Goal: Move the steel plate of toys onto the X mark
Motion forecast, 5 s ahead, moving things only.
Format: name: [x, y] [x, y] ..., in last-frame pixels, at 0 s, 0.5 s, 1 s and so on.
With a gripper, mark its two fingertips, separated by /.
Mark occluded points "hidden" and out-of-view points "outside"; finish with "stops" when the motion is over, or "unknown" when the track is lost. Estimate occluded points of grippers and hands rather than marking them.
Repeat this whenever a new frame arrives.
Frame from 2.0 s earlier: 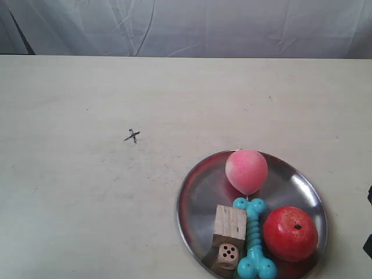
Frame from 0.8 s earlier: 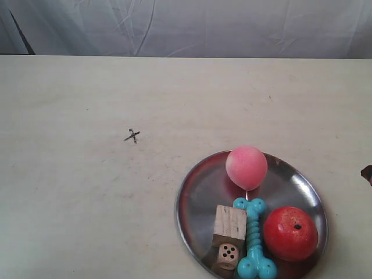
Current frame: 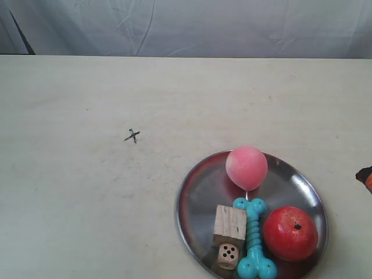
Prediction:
steel plate of toys: [252, 216] [252, 216] [252, 216] [252, 216] [252, 216] [252, 216] [252, 216] [251, 216] [243, 213] [236, 186] [226, 188]
robot's left gripper: outside outside outside [130, 133]/[130, 133] [157, 183]/[157, 183] [158, 193]/[167, 190] [166, 207]/[183, 203] [178, 209]/[194, 208] [180, 207]/[184, 207] [179, 171]/[182, 171] [171, 172]/[173, 172]
robot's right gripper: [363, 174]/[363, 174] [363, 169]/[363, 169] outside [331, 134]/[331, 134] [346, 190]/[346, 190] [328, 195]/[351, 200] [320, 212]/[342, 219] [304, 220]/[321, 224] [307, 224]/[312, 225] [302, 199]/[306, 199] [291, 207]/[294, 208]

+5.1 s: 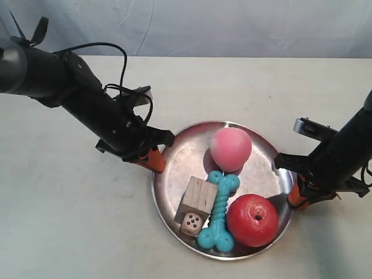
steel plate of toys: [223, 190] [184, 163] [147, 141] [122, 144] [126, 144] stops
robot's left gripper: [167, 170]/[169, 170] [142, 145]/[144, 145] [81, 126]/[84, 125] [67, 142]/[70, 141] [58, 138]/[76, 132] [51, 117]/[71, 111] [42, 32]/[42, 32] [12, 22]/[13, 22] [44, 34]/[44, 34] [32, 24]/[32, 24] [16, 8]/[16, 8]
robot's right gripper: [288, 206]/[291, 207] [269, 160]/[271, 161] [208, 144]/[210, 145] [182, 145]/[184, 145] [184, 142]/[198, 144] [192, 124]/[211, 125] [238, 69]/[238, 69] [316, 26]/[316, 26] [333, 22]/[333, 22] outside outside

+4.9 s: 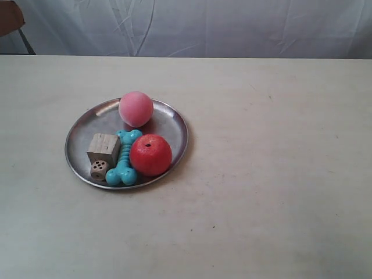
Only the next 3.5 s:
robot's left gripper: [16, 8]/[17, 8] [12, 10]/[13, 10] [8, 8]/[9, 8] [8, 16]/[8, 16] outside outside outside outside

